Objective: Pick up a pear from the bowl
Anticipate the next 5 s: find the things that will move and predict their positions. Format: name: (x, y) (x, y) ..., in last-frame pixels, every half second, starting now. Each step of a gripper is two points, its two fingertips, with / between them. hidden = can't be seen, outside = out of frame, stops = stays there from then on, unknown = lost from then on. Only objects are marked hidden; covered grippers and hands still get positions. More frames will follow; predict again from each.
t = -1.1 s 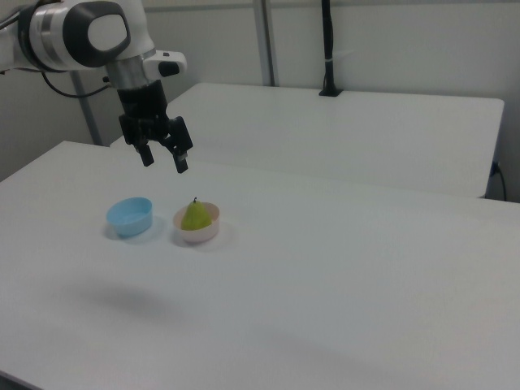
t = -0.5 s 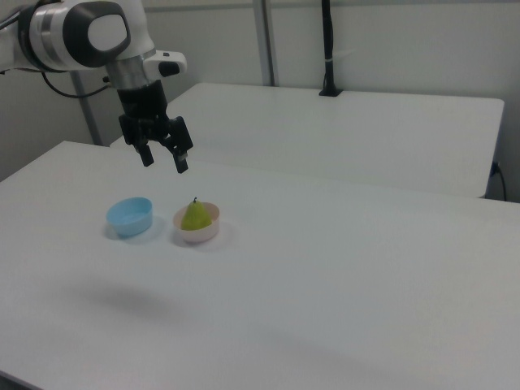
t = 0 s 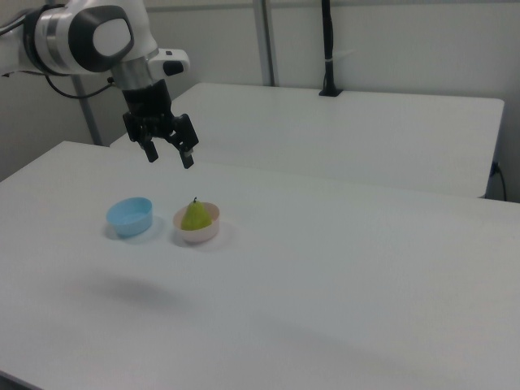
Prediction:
green pear: (196, 219) (196, 219) (196, 219) (196, 219) (196, 219) (196, 219) (195, 219) (195, 219) (196, 207) (220, 206) (256, 213)
gripper: (189, 166)/(157, 161) (187, 175)/(155, 171) (191, 182)/(159, 178) (194, 193)/(163, 190) (201, 205)/(172, 202) (206, 215)/(181, 213) (208, 221)/(185, 219) (206, 221)/(187, 219) (206, 207)/(187, 205) (220, 193)/(201, 190) (266, 204)/(246, 201)

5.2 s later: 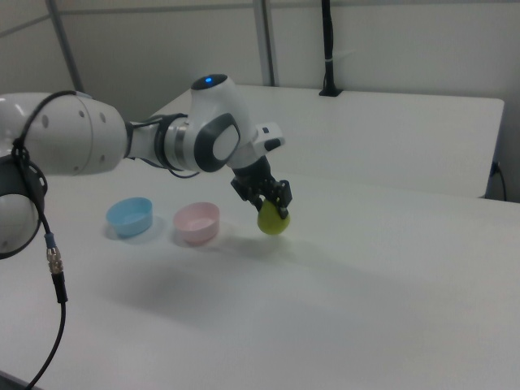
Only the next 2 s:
green pear: (273, 216) (284, 232) stops
gripper: (285, 216)/(265, 213) (296, 229)/(273, 226) (288, 206)/(257, 203) (218, 175)/(189, 172) (170, 160)/(142, 154)

